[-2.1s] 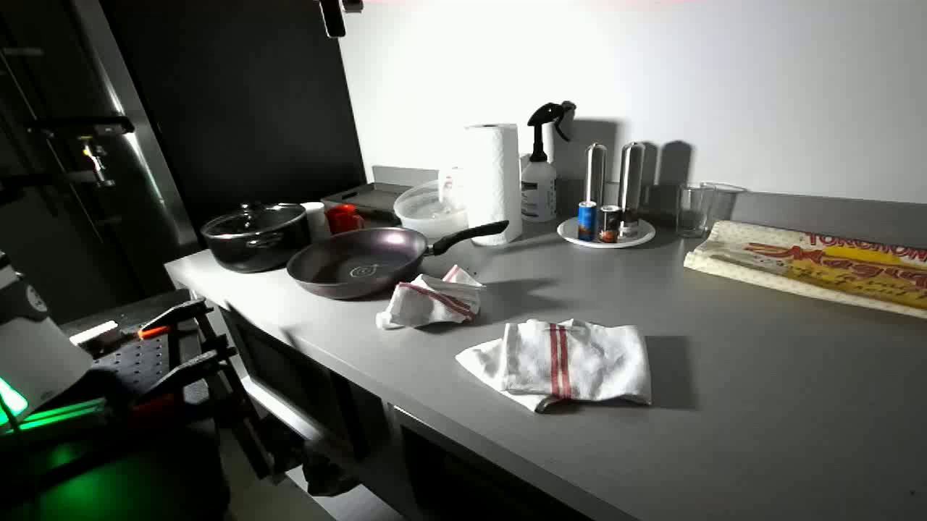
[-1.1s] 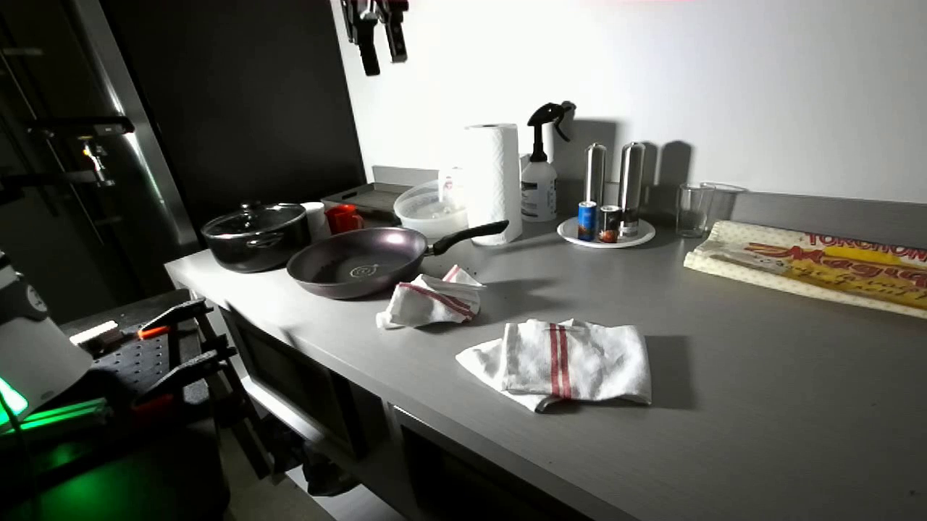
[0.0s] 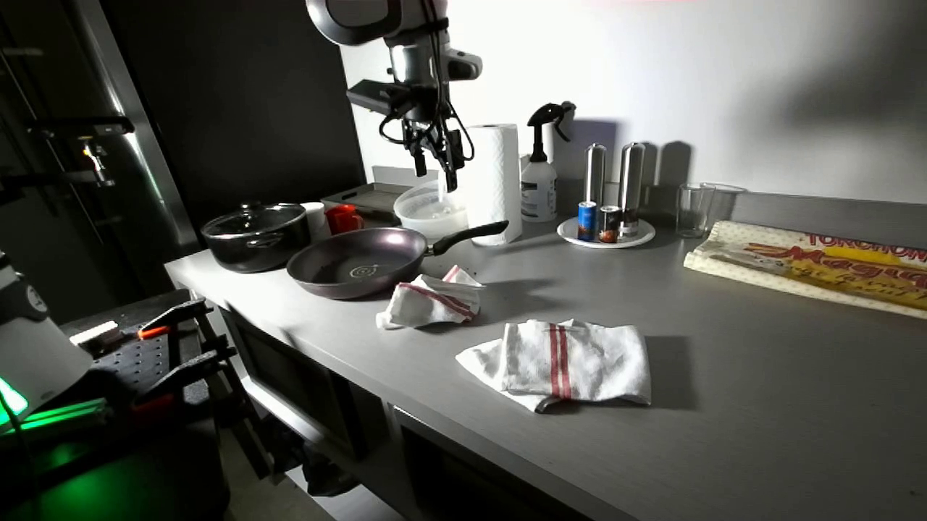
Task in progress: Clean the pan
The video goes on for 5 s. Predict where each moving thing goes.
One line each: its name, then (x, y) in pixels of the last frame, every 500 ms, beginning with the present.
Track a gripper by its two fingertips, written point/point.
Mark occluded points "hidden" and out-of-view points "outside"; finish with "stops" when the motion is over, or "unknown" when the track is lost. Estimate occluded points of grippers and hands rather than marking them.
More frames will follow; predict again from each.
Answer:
small white towel with red stripes: (432, 300) (432, 300) (432, 301) (432, 303) (432, 305) (432, 305) (431, 306) (430, 307) (432, 301) (437, 289) (446, 253)
gripper: (451, 192)/(424, 178) (433, 232)/(410, 214) (424, 276)/(410, 253) (421, 302)/(414, 276) (423, 312)/(420, 285) (422, 310)/(419, 284) (412, 320)/(411, 292) (411, 324)/(410, 298) (415, 315)/(414, 305) (424, 299)/(423, 294) (435, 247)/(433, 244)

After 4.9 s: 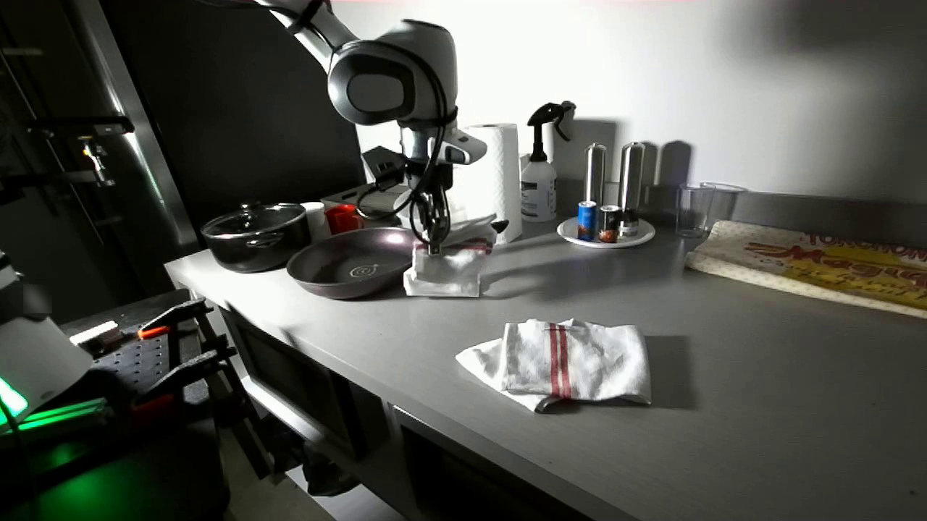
small white towel with red stripes: (448, 260) (433, 206) (395, 191) (359, 214) (347, 237) (361, 249) (379, 250) (384, 250) stops
gripper: (436, 255)/(433, 252) (426, 201)/(422, 199) (393, 180)/(387, 179) (360, 196)/(354, 195) (351, 221)/(344, 219) (371, 234)/(365, 233) (390, 243)/(384, 243) (392, 250)/(386, 250) (395, 252)/(390, 252) (409, 268)/(403, 267) (409, 267)/(403, 267)

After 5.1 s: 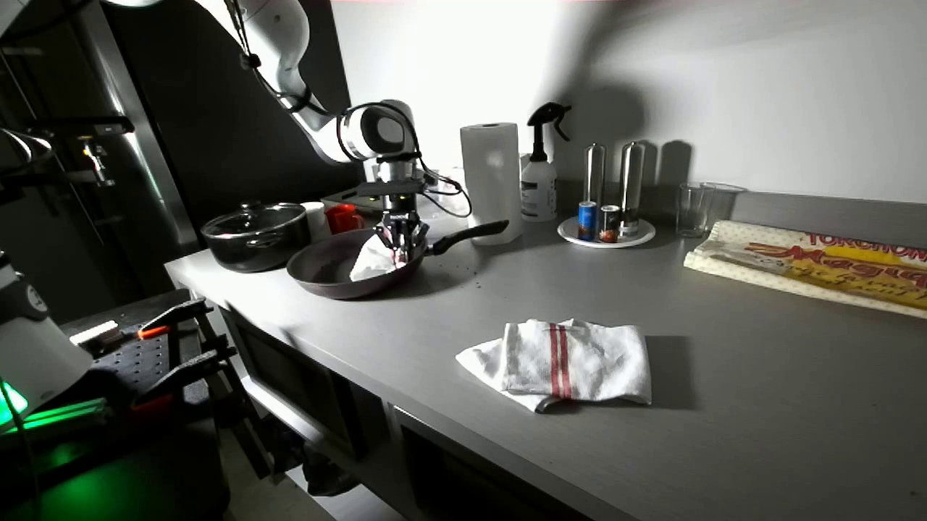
small white towel with red stripes: (387, 256) (372, 256) (358, 256) (340, 257) (324, 258) (321, 258) (322, 258) (323, 258) (349, 260) (368, 260) (378, 260)
gripper: (409, 267)/(402, 267) (396, 260)/(389, 261) (383, 258)/(377, 259) (367, 258)/(361, 260) (348, 262)/(343, 263) (336, 265)/(331, 267) (336, 266)/(330, 268) (345, 268)/(339, 269) (373, 270)/(367, 271) (398, 276)/(391, 276) (404, 273)/(398, 274)

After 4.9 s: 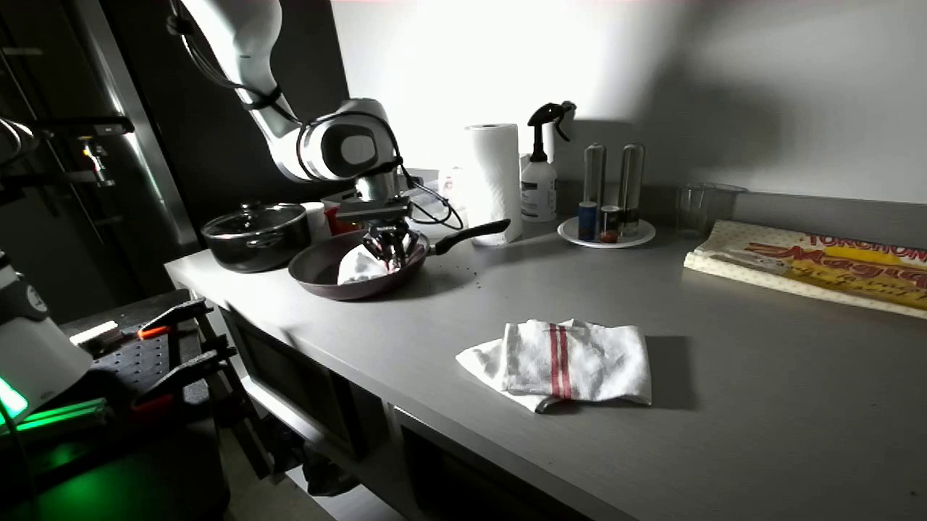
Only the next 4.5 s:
small white towel with red stripes: (378, 260) (381, 258) (397, 249) (413, 240) (433, 252) (442, 275) (442, 291) (442, 297) stops
gripper: (403, 275)/(397, 275) (404, 264)/(398, 265) (406, 243)/(400, 243) (417, 236)/(410, 235) (433, 242)/(427, 239) (438, 263)/(432, 261) (441, 285)/(436, 282) (438, 296)/(433, 293) (441, 301)/(427, 293) (449, 298)/(422, 283)

